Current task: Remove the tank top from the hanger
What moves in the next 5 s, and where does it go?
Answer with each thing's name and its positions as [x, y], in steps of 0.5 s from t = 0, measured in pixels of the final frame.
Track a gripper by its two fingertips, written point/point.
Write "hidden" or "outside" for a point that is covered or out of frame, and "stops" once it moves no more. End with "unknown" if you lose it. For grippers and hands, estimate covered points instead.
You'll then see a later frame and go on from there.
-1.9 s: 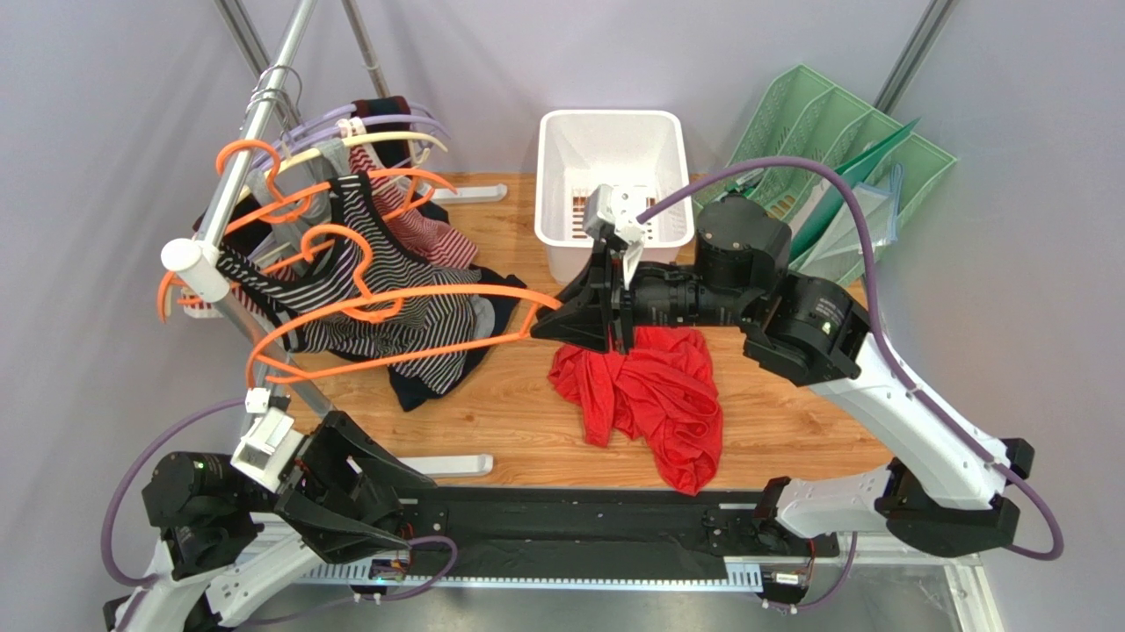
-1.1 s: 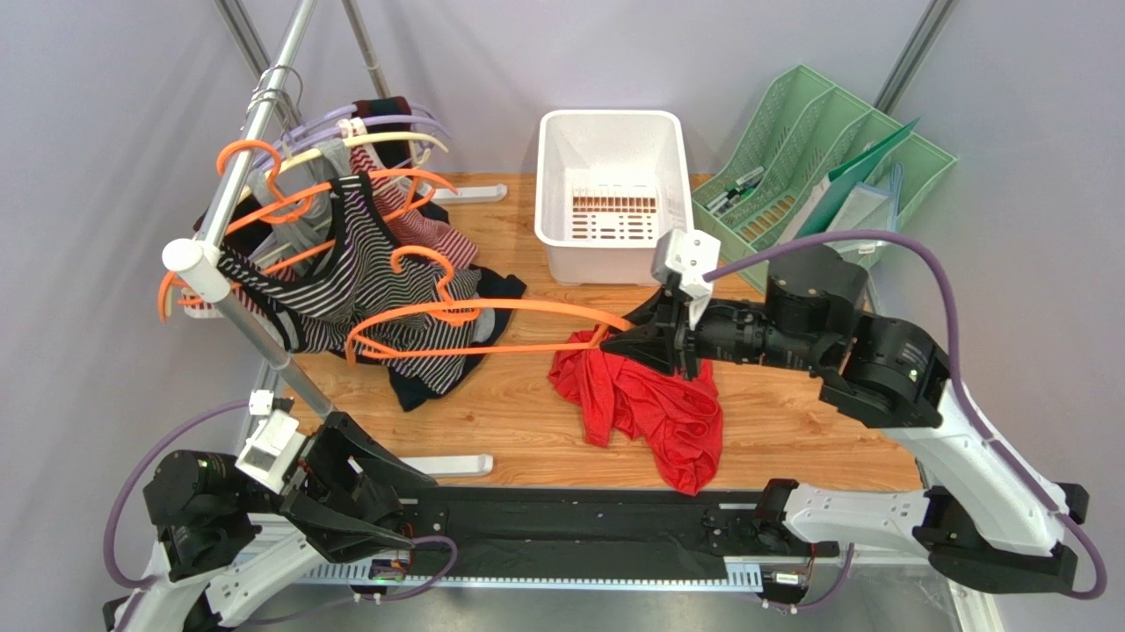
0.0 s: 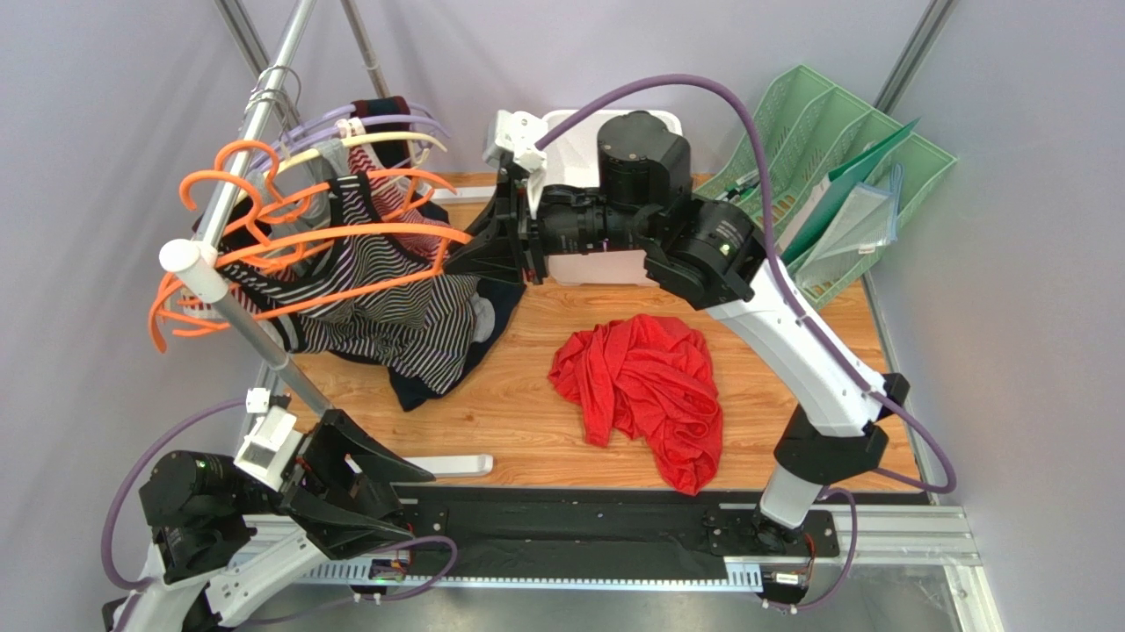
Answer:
orange plastic hanger: [302, 263] [285, 280] [294, 292] [276, 294] [280, 282] [264, 284] [265, 288] [265, 293] [261, 288] [273, 293] [266, 288]
red tank top: [645, 391] [645, 391] [645, 391] [645, 391] [645, 391] [645, 394] [640, 408] [643, 342] [629, 183] [605, 167] [606, 199]
robot's left gripper: [433, 477]/[415, 529] [440, 477]/[423, 527] [442, 476]/[425, 526] [454, 471]/[439, 519] [456, 470]/[441, 518] [466, 453]/[454, 495] [453, 415]/[450, 444] [459, 415]/[460, 446] [491, 446]/[491, 476] [485, 451]/[483, 483] [471, 447]/[469, 478]
robot's right gripper: [449, 258]/[450, 251] [427, 272]/[428, 266] [430, 312]/[436, 281] [573, 242]/[627, 212] [634, 316]/[685, 320] [609, 381]/[657, 380] [623, 383]/[639, 383] [644, 367]/[645, 367] [663, 151]/[664, 151] [615, 112]/[616, 112] [586, 158]/[634, 156]

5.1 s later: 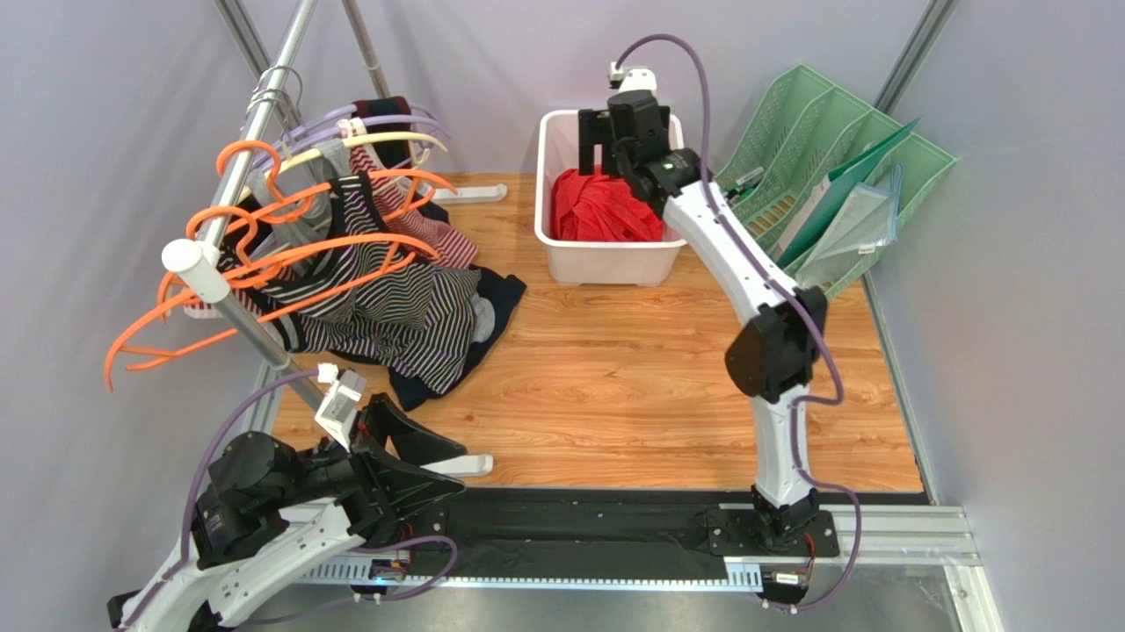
orange plastic hanger: [264, 286] [278, 281] [283, 283] stops
orange plastic hanger: [302, 221] [302, 221] [302, 221] [298, 225] [290, 221] [291, 221] [299, 226] [311, 221] [330, 208] [367, 198] [417, 197]
black and white striped tank top: [373, 295] [373, 295] [373, 295] [372, 298] [368, 300] [368, 301] [371, 302] [376, 297] [382, 290] [393, 279] [421, 277]
robot's left gripper: [467, 449]/[466, 480] [441, 453]/[441, 485] [441, 457]/[443, 489] [441, 456]/[443, 489] [440, 455]/[443, 489] [441, 455]/[443, 489] [443, 455]/[445, 488] [444, 455]/[445, 491] stops
robot's right gripper: [592, 154]/[642, 152] [456, 204]/[483, 163] [425, 202]/[443, 155] [405, 208]/[414, 180] [395, 207]/[397, 197] [390, 207]/[391, 202] [403, 205]/[403, 199] [412, 177]/[413, 172] [430, 162]/[431, 157] [463, 150]/[465, 145] [512, 151]/[513, 147]

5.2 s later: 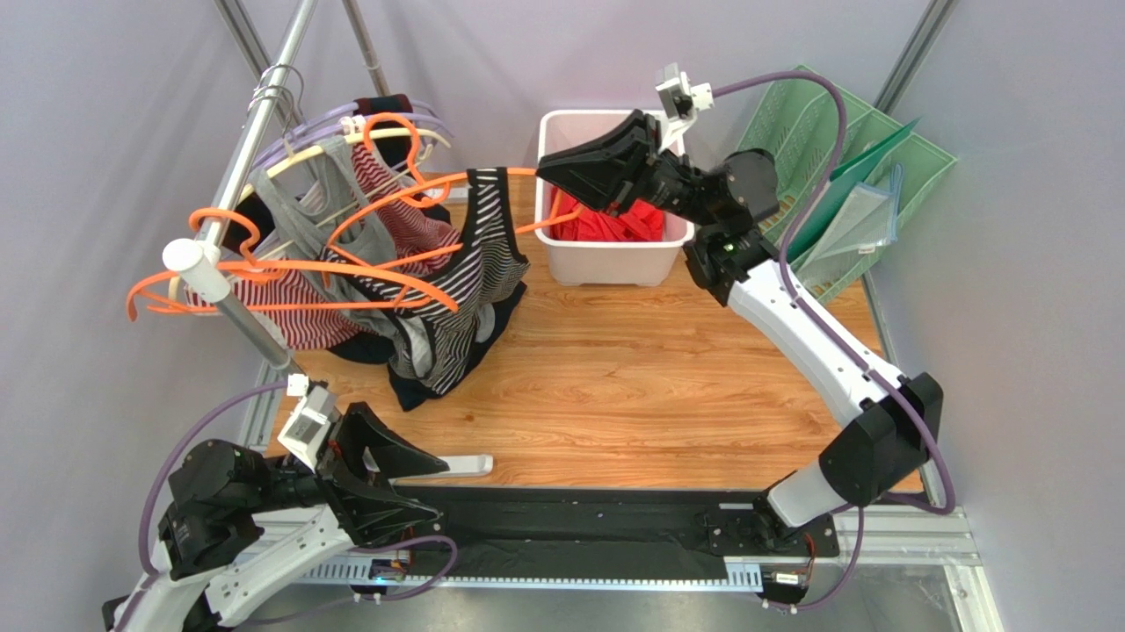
orange plastic hanger: [447, 207] [507, 247] [560, 313] [582, 372] [582, 372] [582, 372] [580, 364] [579, 351] [594, 350] [611, 350] [624, 348]
black and white striped tank top: [439, 284] [478, 308] [515, 348] [534, 383] [534, 381] [534, 381] [537, 377] [538, 370] [539, 371] [548, 381] [556, 390]
robot's left gripper: [449, 466]/[440, 508] [486, 449]/[470, 494] [540, 295]/[551, 324] [554, 312]/[575, 327] [550, 338]/[567, 357] [557, 352]/[573, 370] [562, 358]/[578, 375] [563, 359]/[578, 376] [551, 351]/[567, 368] [539, 311]/[563, 318] [612, 286]/[640, 295]
robot's right gripper: [543, 161]/[543, 157] [612, 199]/[613, 196] [658, 238]/[658, 238] [637, 257]/[638, 257] [607, 351]/[625, 350] [619, 360]/[641, 355] [629, 372]/[647, 367] [640, 369]/[640, 369] [636, 360]/[636, 360] [671, 346]/[671, 346] [673, 353]/[673, 353]

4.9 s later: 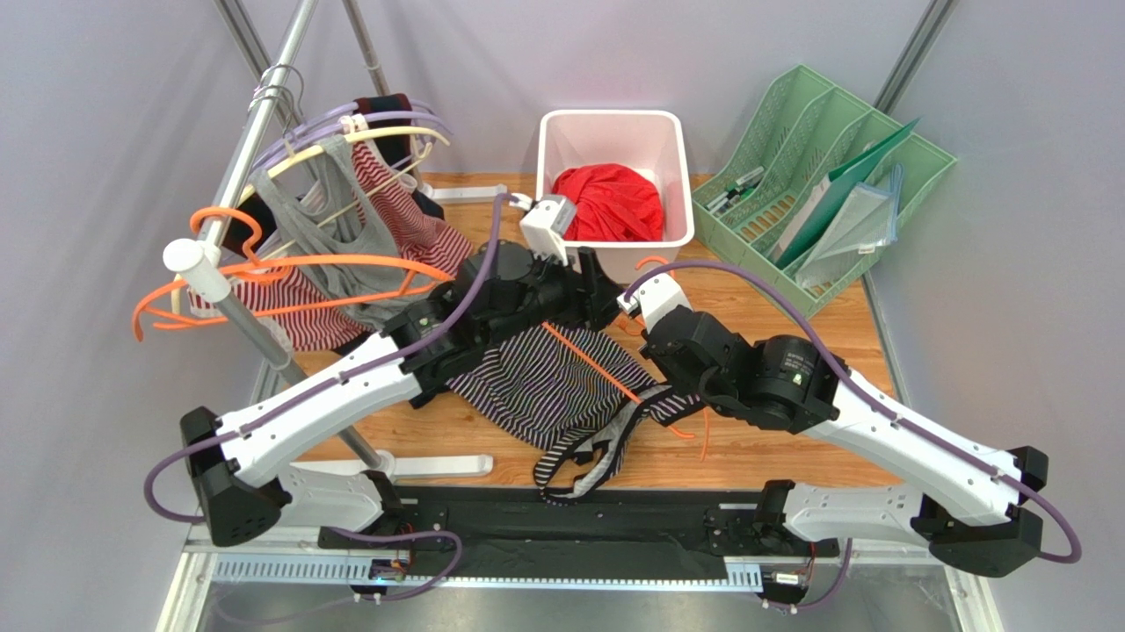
orange plastic hanger: [624, 348] [624, 349] [625, 352] [625, 355] [616, 354] [594, 338] [577, 326] [569, 324] [566, 326] [560, 326] [553, 321]
black and white striped tank top: [556, 390] [556, 390] [556, 393] [556, 396] [556, 396] [552, 390] [548, 385] [547, 384] [548, 385] [564, 384] [581, 383]
robot's left gripper: [604, 289]/[633, 297] [631, 307]/[648, 316] [645, 312]/[651, 315] [647, 319]/[647, 319] [633, 310]/[633, 310] [612, 298]/[612, 298] [588, 278]/[588, 278] [582, 280]/[582, 280] [581, 284]/[581, 284] [571, 283]/[571, 283] [554, 273]/[554, 273]
robot's right gripper: [674, 351]/[674, 351] [672, 355]/[672, 355] [672, 357]/[672, 357] [671, 363]/[676, 359] [702, 362]/[738, 350] [699, 386]/[729, 380] [650, 358]/[677, 353] [649, 354]/[666, 351] [661, 349]/[661, 349] [709, 340]/[709, 340] [722, 374]/[724, 374]

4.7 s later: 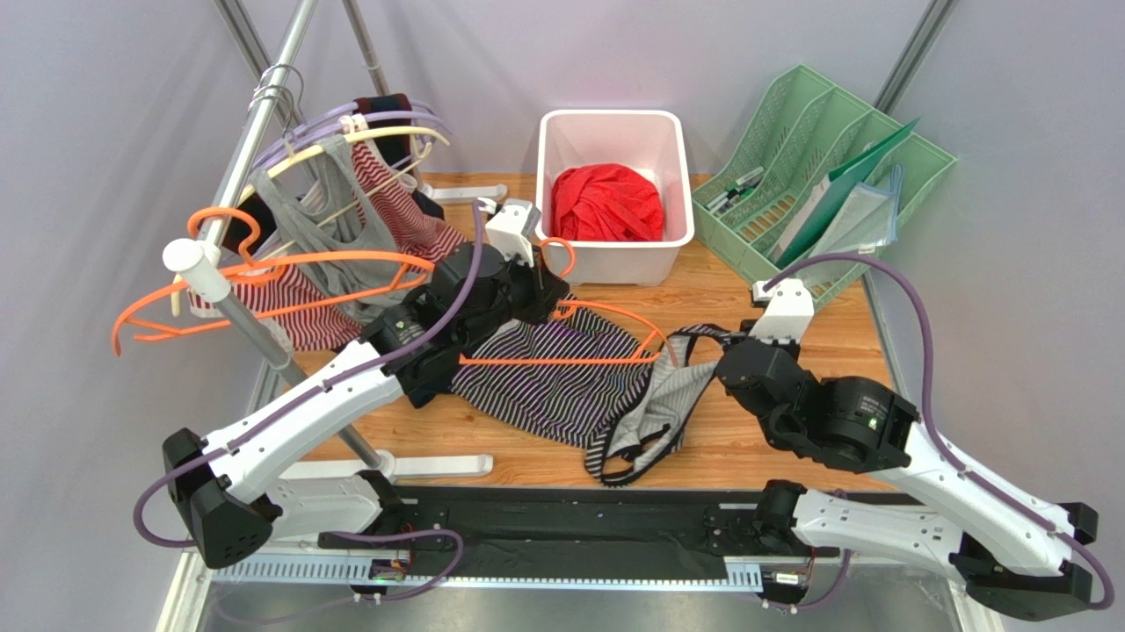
orange plastic hanger: [557, 325] [549, 318] [556, 344] [555, 368] [555, 369] [623, 305] [594, 273] [520, 262] [466, 226] [480, 268] [486, 226]
robot's left gripper: [565, 285]/[565, 285] [553, 263]/[553, 263] [578, 293]/[578, 293] [571, 335]/[571, 335] [575, 335]/[575, 335] [558, 336]/[565, 371] [492, 452]/[474, 501] [459, 489]/[441, 539] [460, 491]/[442, 540] [475, 483]/[459, 528] [477, 483]/[461, 527]
robot's right gripper: [737, 349]/[737, 349] [692, 377]/[731, 374] [696, 400]/[736, 372] [655, 437]/[668, 418] [646, 442]/[648, 437] [682, 405]/[686, 401] [668, 363]/[673, 359] [613, 311]/[617, 306] [582, 259]/[584, 253] [592, 298]/[593, 293] [599, 261]/[601, 256]

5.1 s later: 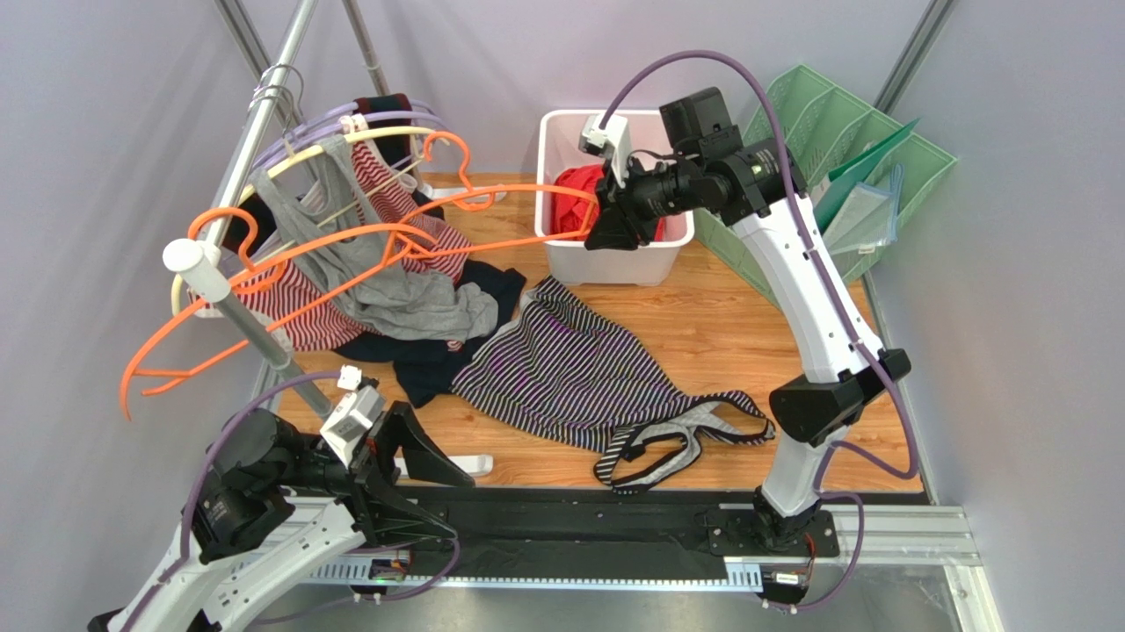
orange plastic hanger: [269, 293] [269, 291] [265, 287] [245, 282] [243, 293] [222, 321] [259, 309] [259, 310] [284, 306] stops
orange plastic hanger: [487, 211] [461, 219] [411, 230] [362, 221] [377, 227] [406, 268] [420, 275] [429, 279] [428, 245] [402, 238] [348, 207]
robot's left gripper: [475, 484]/[459, 528] [476, 481]/[461, 525] [481, 477]/[467, 519] [476, 480]/[461, 523] [476, 480]/[461, 523] [484, 475]/[470, 517] [486, 474]/[472, 515] [490, 472]/[477, 512] [491, 472]/[477, 511] [493, 471]/[480, 510] [486, 474]/[471, 516]
robot's right gripper: [591, 242]/[593, 236] [575, 244]/[576, 238] [521, 252]/[521, 246] [483, 234]/[483, 228] [493, 243]/[494, 237] [533, 283]/[532, 277] [539, 278]/[539, 271] [551, 293]/[550, 287] [542, 262]/[541, 256] [517, 254]/[516, 248] [462, 238]/[462, 232]

